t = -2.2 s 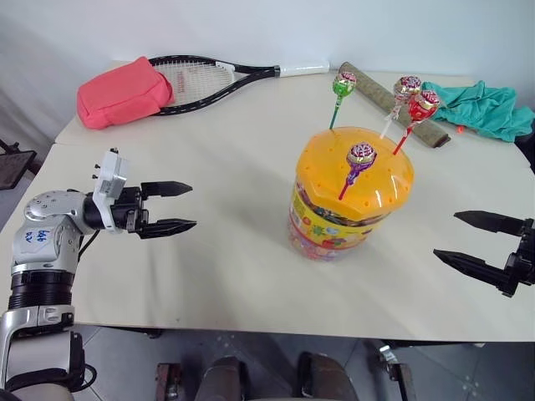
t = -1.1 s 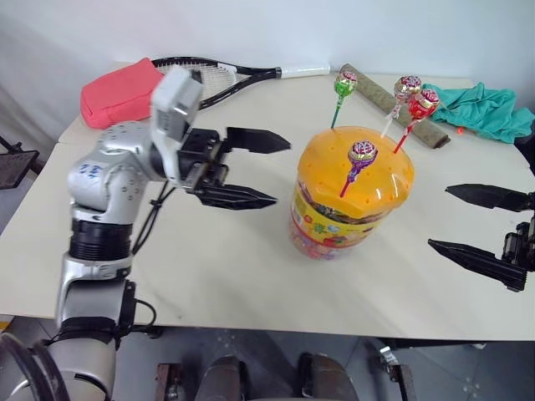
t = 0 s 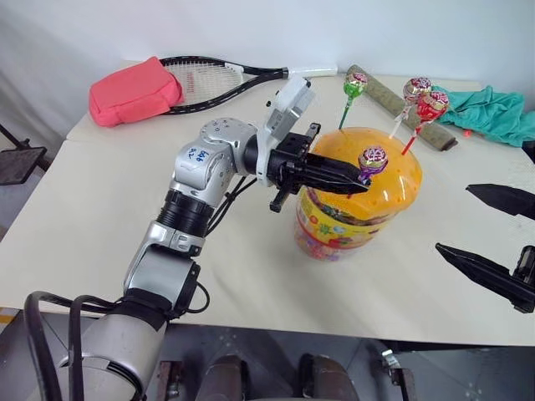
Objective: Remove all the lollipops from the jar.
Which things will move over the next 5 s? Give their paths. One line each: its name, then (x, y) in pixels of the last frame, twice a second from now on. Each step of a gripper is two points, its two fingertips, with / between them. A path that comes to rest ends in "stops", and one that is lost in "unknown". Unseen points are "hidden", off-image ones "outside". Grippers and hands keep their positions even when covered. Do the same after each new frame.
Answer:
purple lollipop: (369, 168) (316, 88) (238, 111) (170, 191) (173, 192) hidden hidden hidden hidden (166, 193) (166, 193)
green lollipop: (352, 94) (347, 93) (348, 93) (352, 94) (352, 94) (352, 94) (355, 93) (318, 103) (200, 135) (123, 172) (115, 197)
left gripper: (368, 178)/(369, 189) (315, 99)/(319, 108) (238, 119)/(242, 126) (173, 183)/(180, 191) (187, 125)/(213, 150) (312, 94)/(321, 131) (350, 93)/(355, 113) (329, 105)/(331, 112) (207, 136)/(210, 142) (128, 168)/(131, 174) (132, 159)/(146, 174)
right gripper: (465, 187)/(436, 245) (458, 186)/(434, 248) (443, 185)/(424, 245) (431, 183)/(414, 239) (433, 179)/(416, 234) (479, 166)/(446, 222) (505, 178)/(459, 232) (513, 179)/(463, 232) (488, 159)/(448, 213) (466, 148)/(435, 202) (457, 151)/(429, 203)

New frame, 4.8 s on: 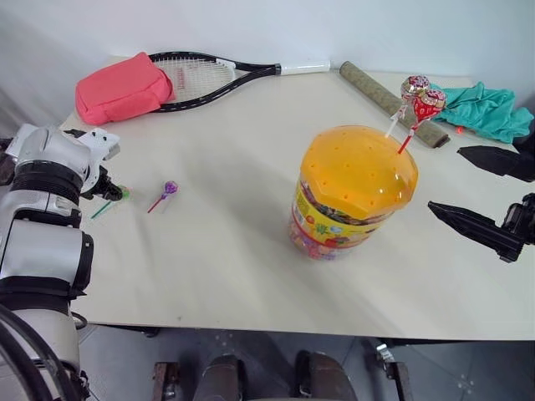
red lollipop: (424, 113) (424, 113) (424, 113) (424, 113) (434, 86) (514, 148) (469, 231) (452, 235) stops
lollipop with white stick: (410, 98) (410, 98) (410, 98) (410, 98) (410, 98) (413, 98) (411, 97) (410, 97) (408, 96) (408, 96) (444, 48)
left gripper: (119, 190)/(123, 196) (153, 111)/(180, 140) (254, 114)/(251, 159) (247, 127)/(242, 172) (245, 129)/(240, 175) (240, 127)/(237, 169) (227, 126)/(226, 170) (229, 125)/(227, 169) (237, 124)/(234, 167) (237, 134)/(232, 180) (233, 129)/(229, 176)
right gripper: (456, 150)/(428, 204) (457, 151)/(430, 203) (429, 133)/(397, 177) (415, 131)/(396, 149) (419, 105)/(411, 112) (510, 160)/(502, 166) (470, 240)/(464, 243) (459, 210)/(442, 221) (475, 123)/(432, 155) (372, 104)/(356, 124) (396, 56)/(388, 62)

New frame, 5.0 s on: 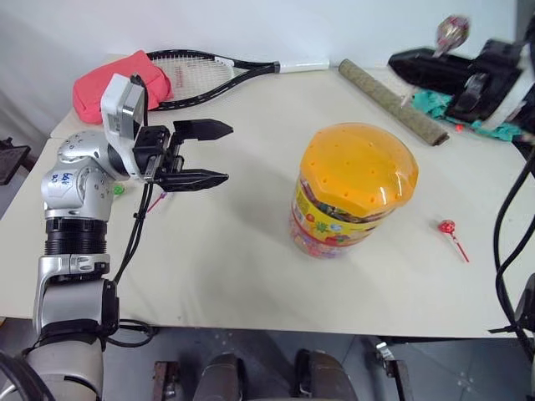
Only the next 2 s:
lollipop with white stick: (444, 48) (528, 48) hidden hidden (509, 259)
left gripper: (233, 129)/(229, 176) (235, 132)/(230, 178) (228, 136)/(225, 179) (224, 143)/(225, 178) (219, 150)/(226, 177)
right gripper: (396, 56)/(388, 62) (503, 116)/(497, 120) (519, 212)/(509, 219) (490, 202)/(470, 218) (461, 191)/(431, 216)

